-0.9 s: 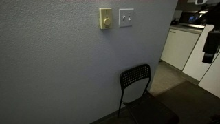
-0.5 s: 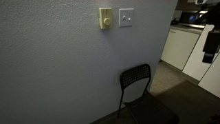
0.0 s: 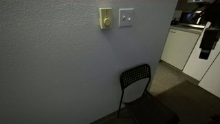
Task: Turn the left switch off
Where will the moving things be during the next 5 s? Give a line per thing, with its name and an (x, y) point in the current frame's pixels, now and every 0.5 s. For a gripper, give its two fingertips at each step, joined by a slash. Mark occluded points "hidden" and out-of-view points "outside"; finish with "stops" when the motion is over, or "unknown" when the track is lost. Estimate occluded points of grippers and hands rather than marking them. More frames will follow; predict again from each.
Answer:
gripper: (209, 49)/(203, 58) (188, 38)/(184, 45) (167, 30)/(167, 38) (151, 25)/(155, 32) (148, 21)/(152, 28) (140, 18)/(143, 28) (133, 19)/(137, 30) (133, 19)/(138, 30) (132, 14)/(135, 26) (125, 15)/(129, 27) (125, 13)/(130, 25)

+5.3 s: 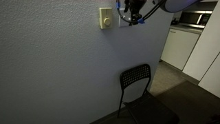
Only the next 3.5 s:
gripper: (125, 13)/(130, 25) (126, 12)/(130, 24) (124, 15)/(128, 26) (123, 15)/(127, 26) (123, 16)/(127, 27) (124, 20)/(128, 30) stops

